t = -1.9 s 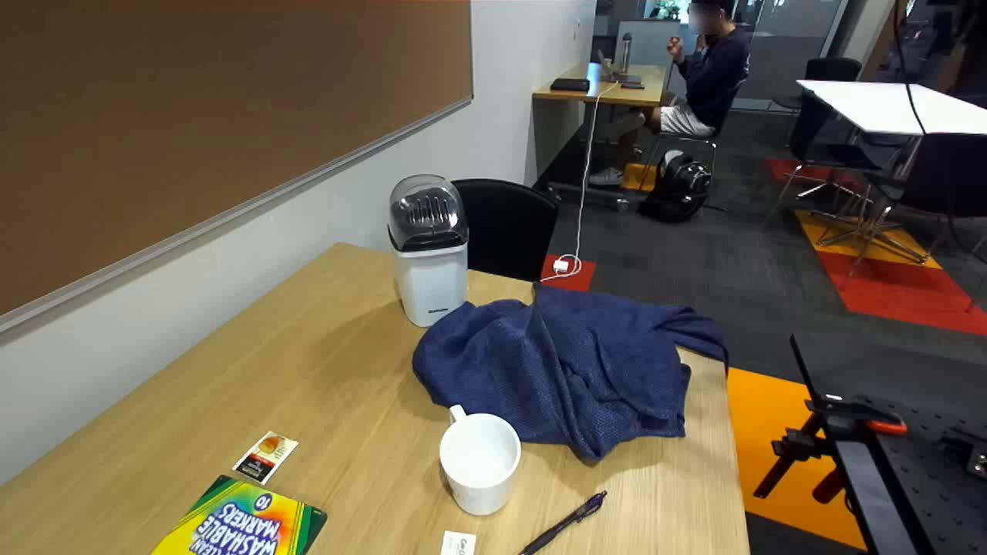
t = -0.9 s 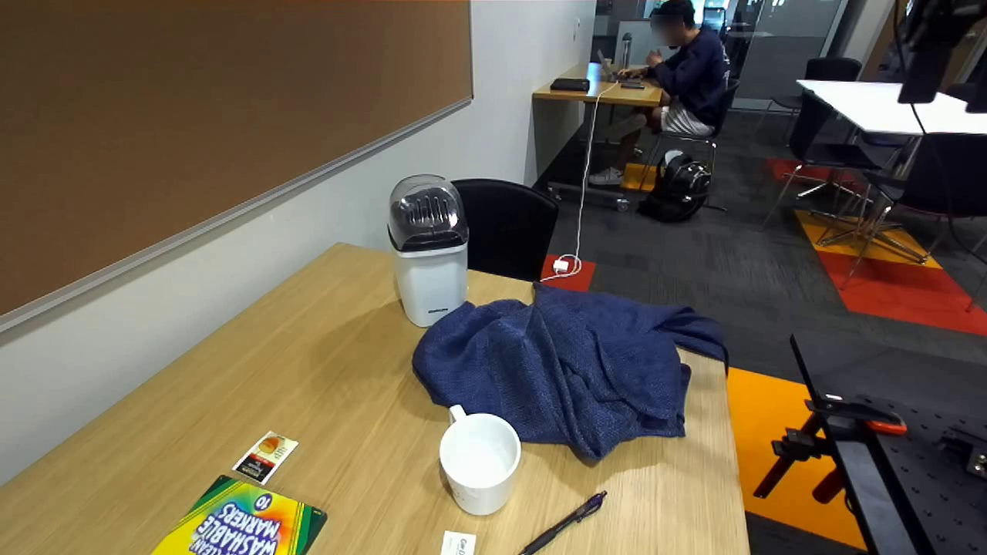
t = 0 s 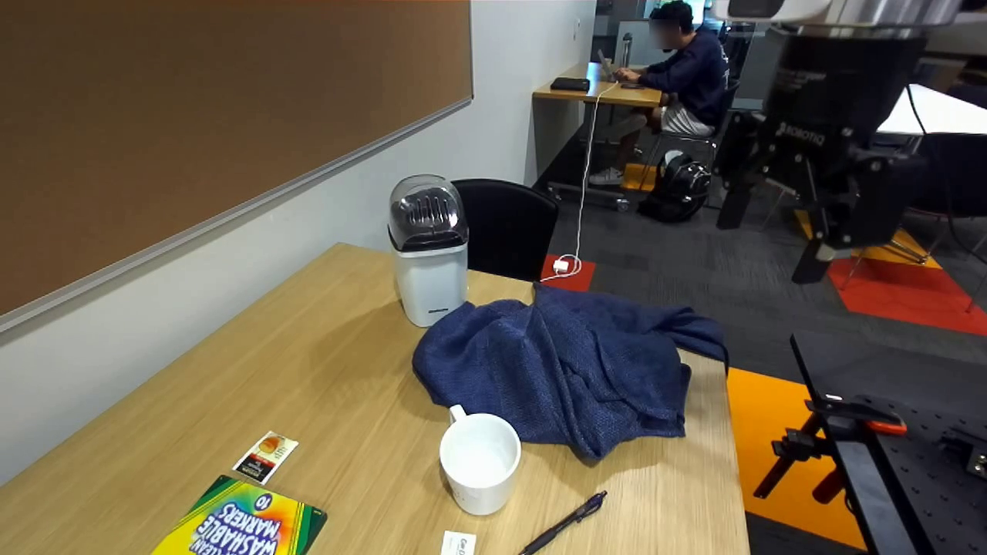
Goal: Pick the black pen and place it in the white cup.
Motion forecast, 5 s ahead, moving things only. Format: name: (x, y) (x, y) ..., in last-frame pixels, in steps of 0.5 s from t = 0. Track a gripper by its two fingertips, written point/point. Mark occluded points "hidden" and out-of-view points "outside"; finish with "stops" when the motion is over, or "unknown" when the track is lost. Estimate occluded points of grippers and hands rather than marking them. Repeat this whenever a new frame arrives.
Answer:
gripper: (724, 228)/(796, 277) (675, 306)/(742, 360) (648, 375)/(711, 431) (641, 381)/(702, 436) (633, 373)/(698, 420) (602, 403)/(670, 442) (578, 436)/(643, 479) (565, 458)/(627, 506) (550, 471)/(607, 521) (548, 492)/(583, 524) (551, 502)/(559, 510)

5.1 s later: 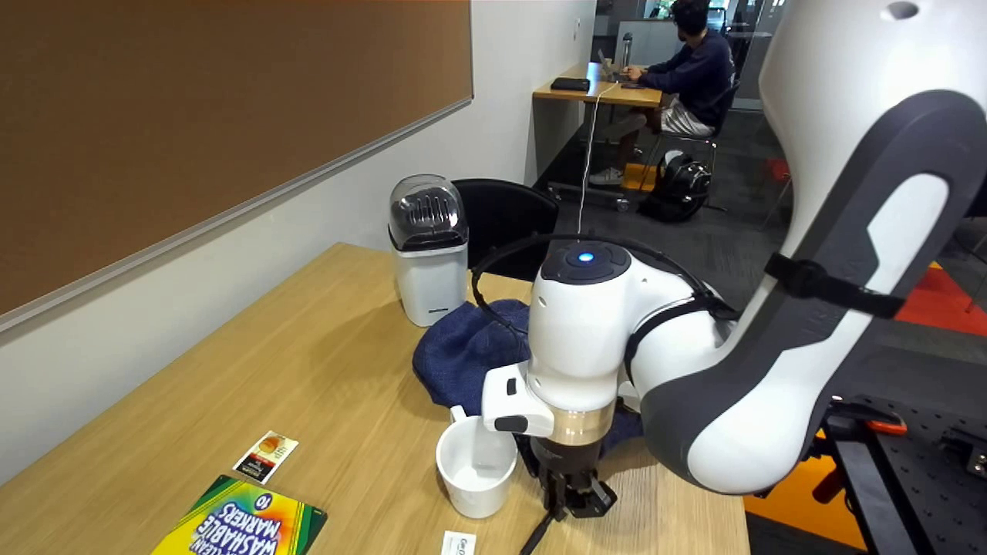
black pen: (544, 526) (549, 533) (541, 524) (533, 476) (524, 427) (529, 391) (518, 394) (479, 389) (466, 377) (460, 365) (468, 355)
gripper: (551, 502)/(559, 510) (555, 510)/(564, 518) (553, 496)/(562, 506) (558, 472)/(567, 483) (545, 414)/(552, 426) (553, 376)/(558, 387) (543, 379)/(548, 391) (496, 379)/(503, 391) (470, 372)/(478, 383) (475, 356)/(484, 366) (477, 352)/(486, 363)

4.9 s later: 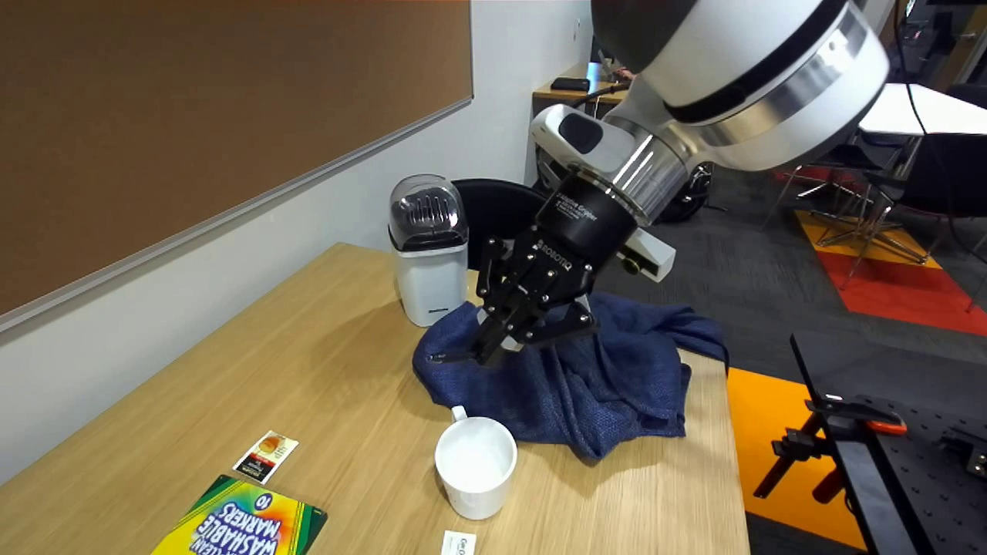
black pen: (466, 355) (485, 360) (504, 368) (499, 390) (475, 403) (457, 411) (452, 407) (466, 421) (489, 466) (460, 472) (482, 478)
gripper: (476, 352)/(485, 363) (491, 361)/(500, 370) (507, 373)/(517, 381) (501, 391)/(511, 399) (472, 404)/(482, 412) (456, 417)/(465, 425) (450, 409)/(459, 416) (466, 428)/(475, 435) (460, 422)/(486, 443) (446, 412)/(505, 454) (427, 418)/(501, 469)

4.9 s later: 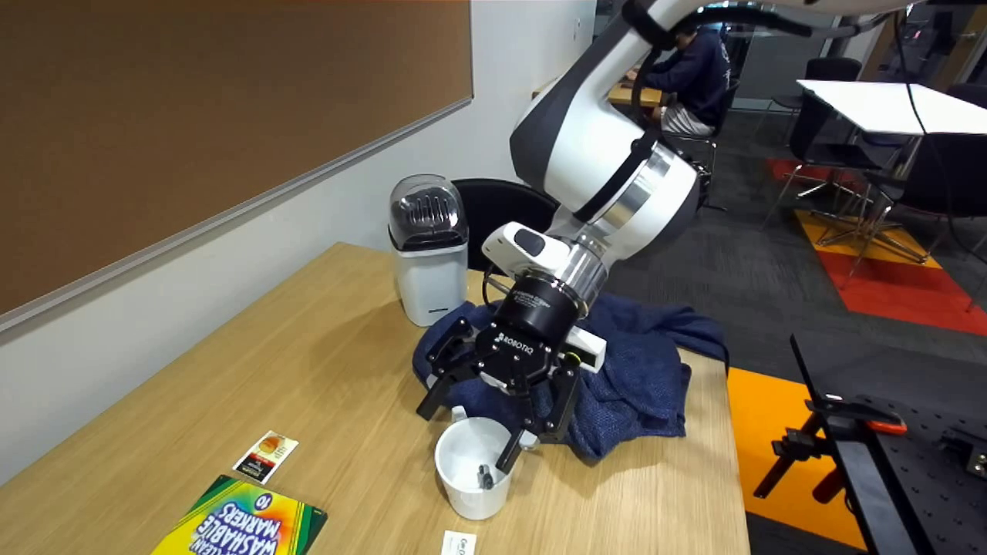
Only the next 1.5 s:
gripper: (428, 420)/(500, 469) (431, 385)/(509, 446) (446, 321)/(496, 395) (481, 335)/(521, 411)

